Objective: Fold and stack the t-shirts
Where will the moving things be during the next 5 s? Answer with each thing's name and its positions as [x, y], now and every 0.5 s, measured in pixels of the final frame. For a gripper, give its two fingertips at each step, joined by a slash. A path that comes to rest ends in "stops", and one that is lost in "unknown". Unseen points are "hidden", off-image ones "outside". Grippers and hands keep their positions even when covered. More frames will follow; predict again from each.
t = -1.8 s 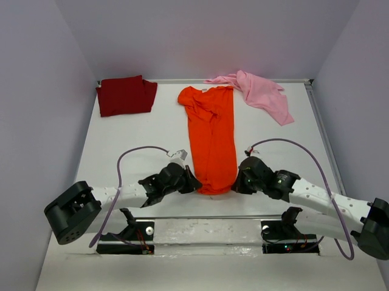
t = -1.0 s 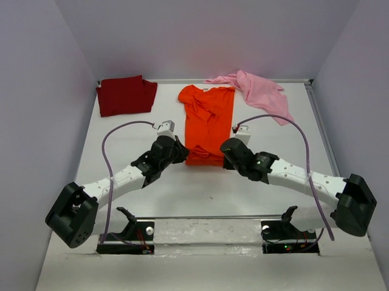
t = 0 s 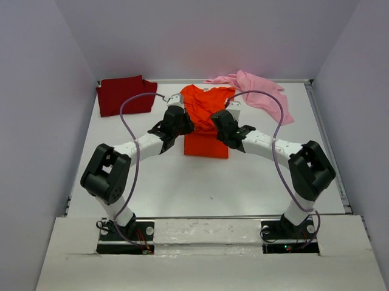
robot's left gripper: [193, 123]/[193, 123] [180, 124]/[194, 121] [168, 86]/[185, 82] [154, 94]/[170, 90] [150, 93]/[166, 89] [150, 93]/[166, 88] [151, 93]/[167, 89] [153, 93]/[169, 90] [155, 93]/[170, 89] [173, 133]/[185, 128] [182, 147]/[193, 142]
robot's right gripper: [225, 132]/[225, 132] [218, 133]/[226, 133] [210, 125]/[218, 125] [198, 137]/[211, 135] [189, 142]/[202, 140] [189, 137]/[202, 135] [192, 130]/[205, 127] [191, 115]/[204, 112] [201, 117]/[214, 114] [219, 141]/[234, 141] [218, 152]/[231, 154]

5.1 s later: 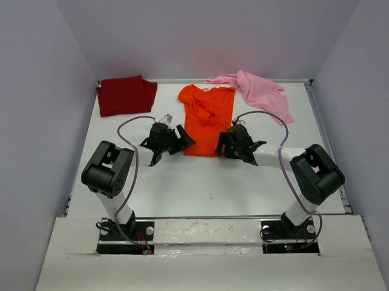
orange t-shirt: [207, 119] [207, 120] [207, 122] [208, 130] [208, 137] [209, 139] [210, 136] [209, 130] [208, 126] [207, 121] [206, 119]
robot's left gripper: [184, 147]/[195, 142] [188, 150]/[199, 147] [182, 154]/[194, 150] [192, 154]/[192, 154] [192, 166]/[192, 166] [193, 175]/[193, 175] [199, 148]/[199, 148] [190, 129]/[190, 129] [192, 118]/[192, 118] [192, 102]/[192, 102] [179, 112]/[190, 107]
robot's right gripper: [216, 151]/[230, 153] [216, 151]/[229, 153] [216, 151]/[229, 153] [223, 154]/[224, 154] [226, 163]/[226, 164] [232, 173]/[232, 173] [234, 153]/[234, 153] [227, 129]/[227, 129] [226, 115]/[226, 115] [225, 104]/[225, 104] [216, 112]/[230, 113]

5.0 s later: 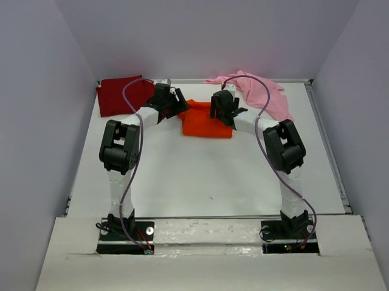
orange t-shirt: [206, 119] [206, 119] [204, 123] [211, 155] [214, 155] [214, 155] [213, 153] [213, 150] [212, 145] stops
robot's left gripper: [179, 112]/[190, 107] [170, 89]/[182, 84] [165, 95]/[174, 89] [163, 91]/[170, 85] [162, 91]/[170, 84] [160, 91]/[168, 84] [159, 90]/[166, 84] [158, 91]/[165, 84] [158, 91]/[165, 84] [158, 91]/[165, 84] [162, 93]/[169, 86]
robot's right gripper: [216, 112]/[230, 113] [204, 108]/[217, 108] [194, 125]/[205, 125] [203, 155]/[214, 155] [205, 154]/[217, 154] [204, 151]/[217, 151] [201, 144]/[214, 143] [199, 132]/[212, 131] [198, 129]/[211, 128] [201, 126]/[214, 124] [208, 147]/[221, 139]

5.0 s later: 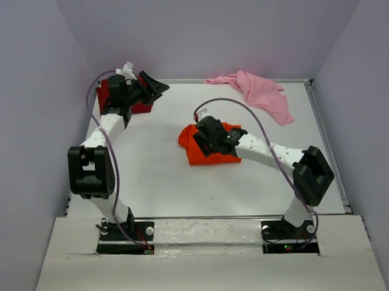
orange t-shirt: [211, 144] [211, 144] [210, 143] [211, 141] [212, 140] [211, 140] [211, 140] [211, 140] [212, 140] [213, 139] [212, 129]
robot's left gripper: [162, 93]/[169, 86] [167, 97]/[173, 90] [168, 100]/[174, 93] [177, 111]/[184, 104] [175, 142]/[183, 135] [187, 156]/[191, 146] [189, 151]/[191, 141] [189, 146]/[192, 135] [196, 142]/[199, 131] [202, 139]/[202, 139] [203, 126]/[203, 125]
robot's right gripper: [208, 147]/[221, 139] [214, 161]/[224, 149] [200, 165]/[208, 152] [204, 157]/[204, 157] [206, 151]/[206, 151] [204, 149]/[204, 149] [204, 150]/[204, 150] [203, 151]/[203, 151] [203, 151]/[203, 151] [203, 151]/[203, 151] [204, 171]/[219, 159]

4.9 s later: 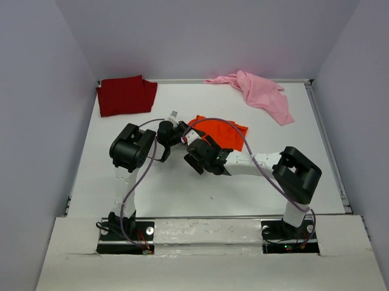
orange t-shirt: [216, 135] [197, 104] [185, 100] [160, 99] [157, 94] [144, 89] [132, 84] [126, 87] [124, 92] [121, 95] [119, 96]
robot's left gripper: [204, 133]/[204, 133] [186, 98]/[186, 98] [171, 96]/[171, 96] [146, 98]/[147, 98] [144, 88]/[144, 88] [133, 75]/[133, 74] [124, 76]/[124, 75] [113, 81]/[114, 81] [105, 93]/[111, 90] [97, 101]/[107, 94] [91, 75]/[102, 68]
robot's right gripper: [200, 163]/[214, 151] [203, 193]/[217, 181] [200, 201]/[214, 189] [196, 202]/[209, 190] [194, 202]/[207, 190] stops

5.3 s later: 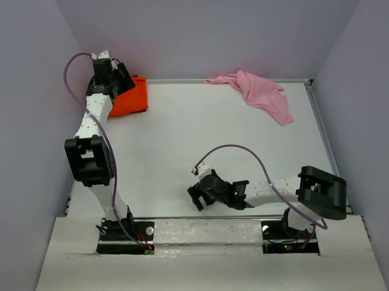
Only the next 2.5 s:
robot's left gripper: [123, 89]/[134, 83] [165, 124]/[179, 125] [157, 125]/[173, 127] [155, 125]/[170, 127] [155, 126]/[170, 128] [150, 131]/[165, 132]
robot's right gripper: [193, 201]/[206, 189] [194, 182]/[210, 172] [198, 101]/[217, 99] [230, 100]/[247, 99] [226, 101]/[243, 102] [220, 129]/[237, 130]

